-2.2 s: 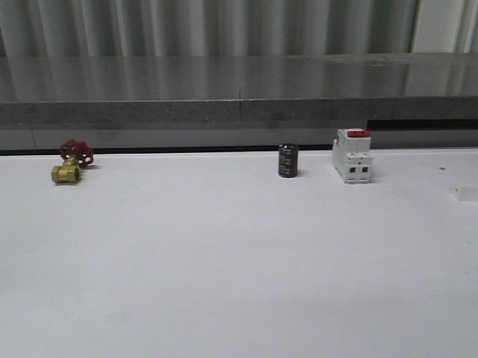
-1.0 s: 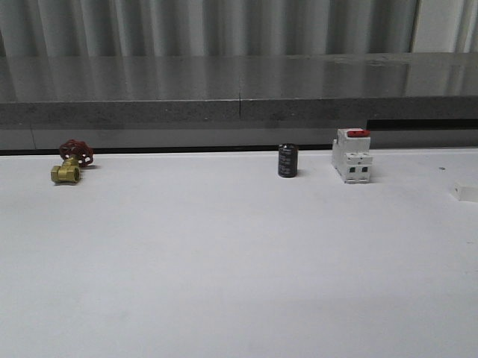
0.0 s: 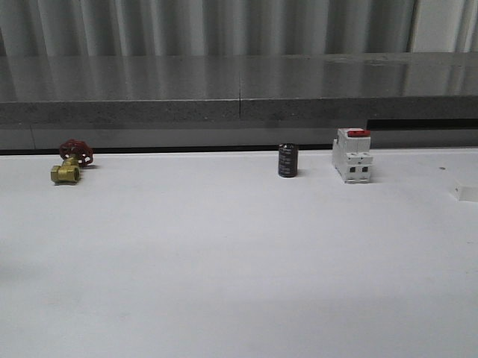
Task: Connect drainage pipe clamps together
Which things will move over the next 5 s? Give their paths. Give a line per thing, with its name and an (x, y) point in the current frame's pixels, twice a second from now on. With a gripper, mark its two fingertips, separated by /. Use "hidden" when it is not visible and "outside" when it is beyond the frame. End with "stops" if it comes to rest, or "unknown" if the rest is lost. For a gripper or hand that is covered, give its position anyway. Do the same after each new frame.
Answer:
white half-ring pipe clamp: hidden hidden hidden hidden (4, 136) (40, 157) (100, 192) (148, 222) (148, 226) stops
robot's left gripper: outside outside outside outside outside (33, 160)/(45, 159) (116, 208)/(128, 206) (116, 222)/(129, 221) (101, 215)/(136, 214) (4, 62)/(48, 59) outside

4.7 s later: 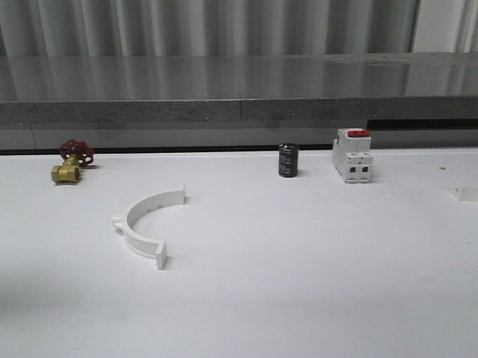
white half-ring pipe clamp: (469, 193) (469, 193) (469, 193) (469, 193) (469, 193) (469, 193) (469, 193) (469, 193) (465, 190) (445, 175) (300, 153)
robot's right gripper: outside outside outside outside outside outside outside outside outside (468, 182)/outside (314, 152)/(332, 153)

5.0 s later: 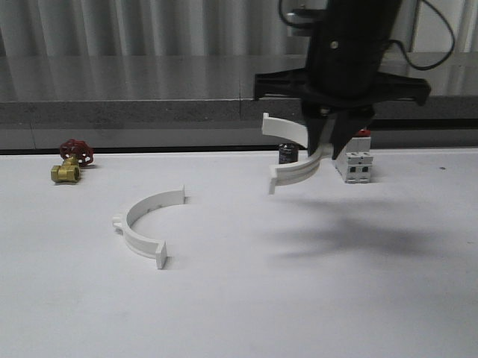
white half-ring pipe clamp: (300, 153) (226, 195) (216, 211) (207, 221) (202, 225) stops
robot's right gripper: (314, 152)/(332, 153) (243, 193)/(260, 193) (230, 205)/(246, 205) (227, 217)/(244, 217) (224, 223)/(240, 224) (222, 223)/(239, 225) (206, 209)/(244, 211) (266, 113)/(306, 109) outside outside outside

